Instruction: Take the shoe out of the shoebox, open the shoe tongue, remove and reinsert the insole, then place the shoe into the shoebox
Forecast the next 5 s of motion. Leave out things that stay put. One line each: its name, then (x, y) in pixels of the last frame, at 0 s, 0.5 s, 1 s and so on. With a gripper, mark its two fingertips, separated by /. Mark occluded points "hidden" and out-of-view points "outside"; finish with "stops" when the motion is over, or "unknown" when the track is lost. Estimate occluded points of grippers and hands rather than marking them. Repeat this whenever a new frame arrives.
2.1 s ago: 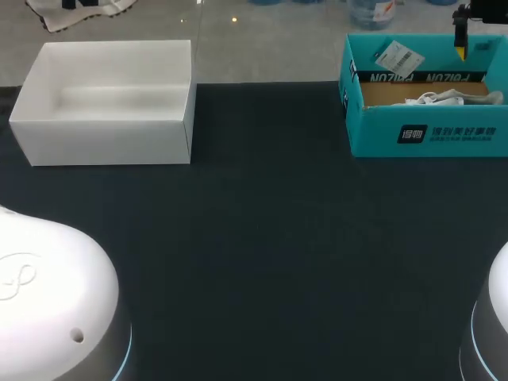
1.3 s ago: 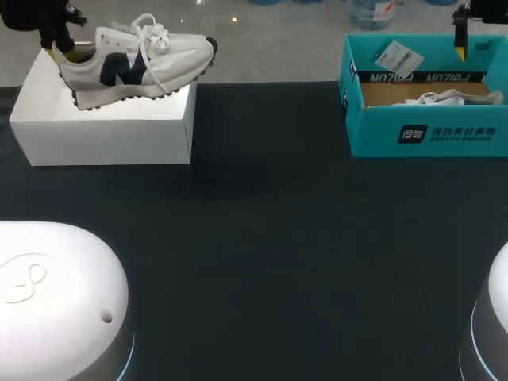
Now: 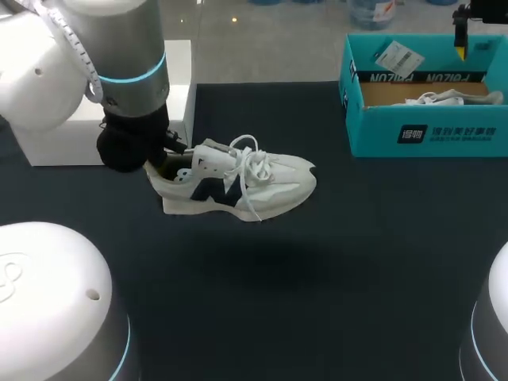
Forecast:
white sneaker with black logo: (231, 182) (236, 188) (240, 195) (247, 208) (257, 231) (264, 250) (264, 252) stops
robot's left gripper: (155, 167)/(150, 166) (155, 168)/(150, 166) (155, 168)/(151, 166) (177, 196)/(172, 194) (190, 223)/(186, 221) (193, 240)/(189, 238) (206, 242)/(189, 237) (205, 219)/(158, 217) (160, 224)/(115, 242) (138, 218)/(104, 251) (130, 224)/(109, 267)

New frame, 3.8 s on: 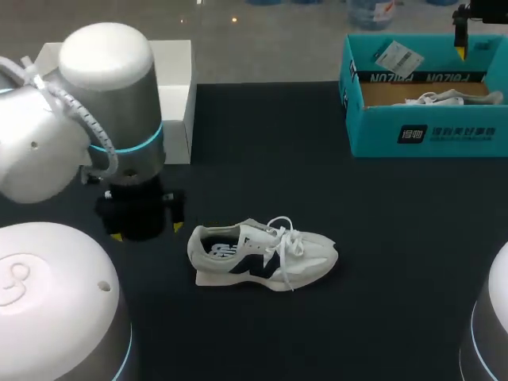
robot's left gripper: (172, 228)/(125, 236) (148, 220)/(108, 246) (128, 215)/(105, 256) (129, 226)/(110, 270) (128, 221)/(109, 263) (131, 236)/(121, 276) (147, 238)/(137, 278) (155, 240)/(146, 277) (173, 240)/(165, 277) (196, 242)/(189, 279) (202, 247)/(199, 273)

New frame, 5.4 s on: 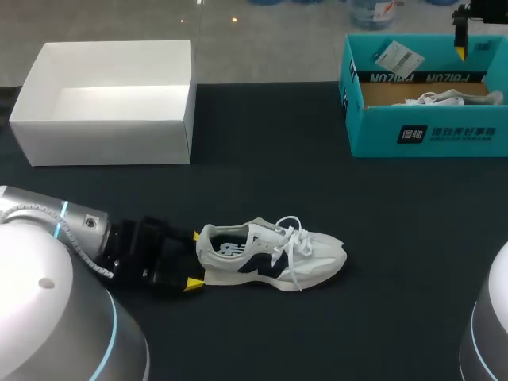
robot's left gripper: (206, 249)/(203, 281) (211, 246)/(207, 283) (211, 240)/(208, 276) (216, 242)/(212, 278) (219, 247)/(216, 279) stops
robot's right gripper: (466, 59)/outside (466, 59)/outside (466, 59)/outside (466, 59)/outside (466, 59)/outside (466, 59)/outside (466, 59)/outside (466, 59)/outside (448, 70)/(489, 76) (404, 128)/(445, 139) (401, 136)/(442, 148)

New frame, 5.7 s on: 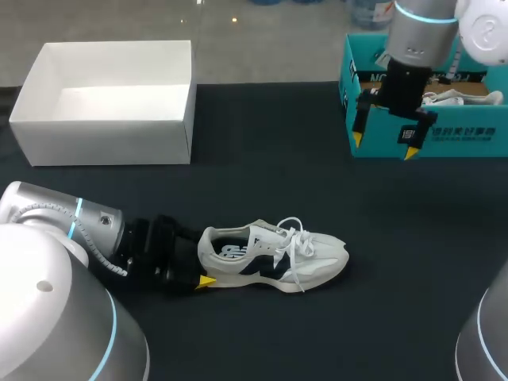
robot's right gripper: (362, 145)/(403, 157) (306, 178)/(350, 180) (302, 182)/(344, 175) (263, 210)/(308, 204) (255, 235)/(301, 239) (246, 229)/(291, 231) (237, 236)/(280, 237) (242, 242)/(285, 243) (267, 237)/(281, 238) (284, 237)/(292, 238) (250, 235)/(291, 237)

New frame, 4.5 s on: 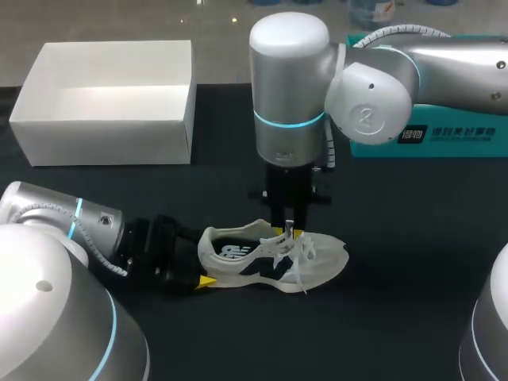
robot's right gripper: (284, 237)/(292, 238) (250, 235)/(291, 237) (255, 239)/(294, 242) (267, 242)/(284, 243) (300, 236)/(304, 237) (309, 230)/(314, 230) (283, 206)/(320, 199) (269, 197)/(303, 171) (270, 203)/(284, 165) (270, 210)/(267, 169) (271, 203)/(271, 190)

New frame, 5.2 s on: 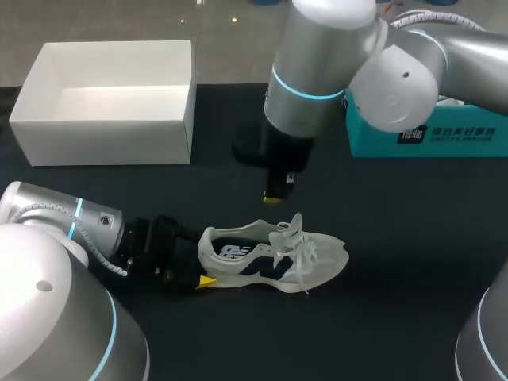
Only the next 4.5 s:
robot's right gripper: (270, 201)/(270, 200) (260, 219)/(260, 219) (257, 230)/(257, 230) (248, 237)/(248, 237) (247, 243)/(247, 241) (245, 259)/(252, 233) (240, 264)/(245, 238) (242, 255)/(244, 242) (237, 257)/(240, 240) (237, 260)/(241, 241)

